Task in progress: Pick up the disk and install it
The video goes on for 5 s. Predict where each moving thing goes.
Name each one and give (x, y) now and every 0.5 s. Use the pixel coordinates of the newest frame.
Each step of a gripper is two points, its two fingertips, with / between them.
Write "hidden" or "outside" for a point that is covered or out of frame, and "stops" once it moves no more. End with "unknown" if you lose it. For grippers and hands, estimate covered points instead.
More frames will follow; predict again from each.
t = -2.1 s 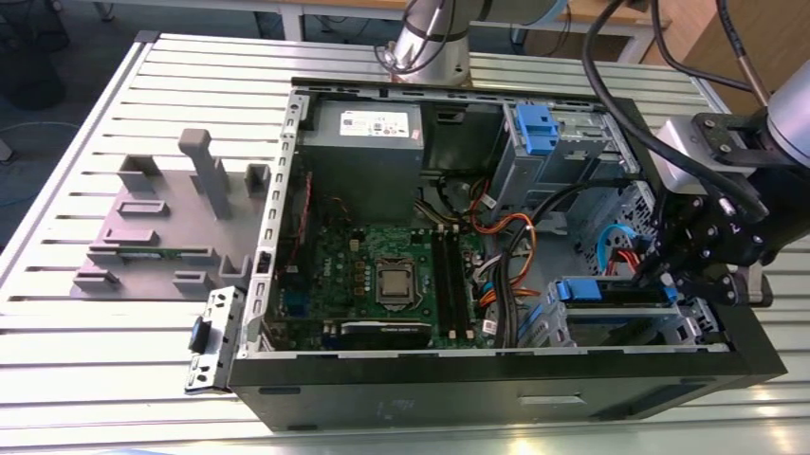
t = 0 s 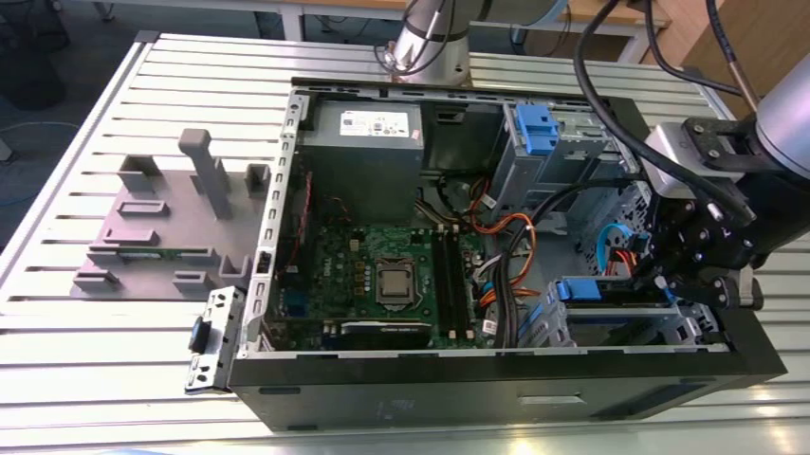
black robot gripper: (629, 279)/(633, 286) (632, 277)/(636, 284) (635, 275)/(638, 282) (637, 273)/(641, 280) (638, 272)/(642, 278) (638, 271)/(642, 278) (633, 275)/(637, 282) (631, 277)/(635, 283) (630, 277)/(634, 283) (639, 273)/(643, 279) (647, 271)/(651, 277)

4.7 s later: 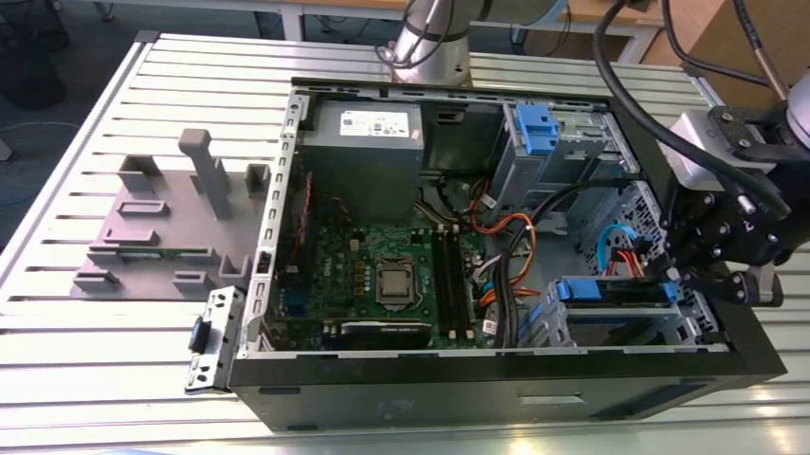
black robot gripper: (643, 272)/(647, 278) (649, 270)/(653, 276) (657, 266)/(661, 273) (665, 259)/(670, 266) (670, 255)/(675, 261) (672, 253)/(677, 259) (672, 253)/(677, 259) (671, 251)/(679, 263) (670, 248)/(681, 267) (668, 245)/(683, 272) (664, 244)/(678, 270)

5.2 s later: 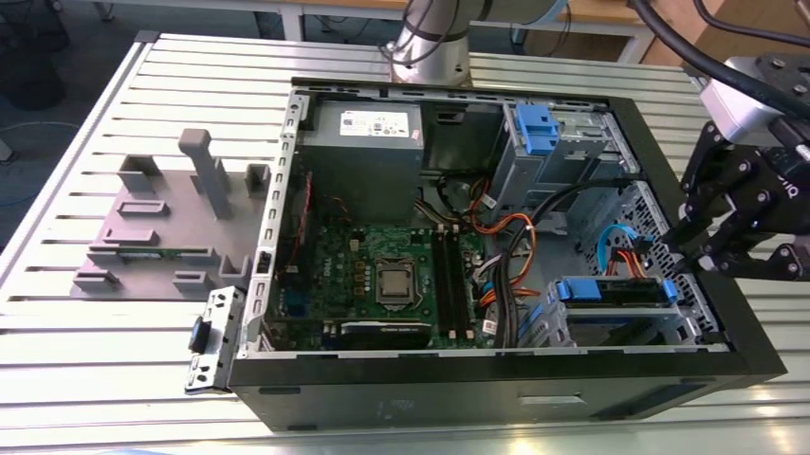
black robot gripper: (662, 241)/(675, 269) (652, 237)/(664, 265) (644, 234)/(657, 262) (642, 233)/(654, 260) (639, 231)/(651, 259) (637, 229)/(648, 257) (634, 227)/(645, 255) (632, 229)/(643, 257) (631, 233)/(641, 256) (633, 238)/(639, 251) (634, 241)/(638, 250)

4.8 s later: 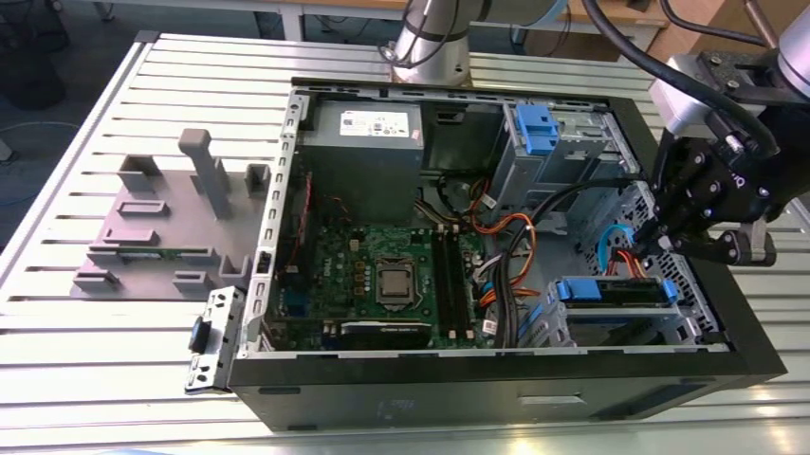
power cable with black connector: (626, 257) (626, 257) (626, 259) (625, 263) (621, 267) (619, 270) stops
black robot gripper: (634, 240)/(638, 249) (634, 242)/(638, 251) (632, 246)/(635, 255) (626, 255)/(630, 264) (624, 264)/(627, 273) (620, 272)/(624, 281) stops

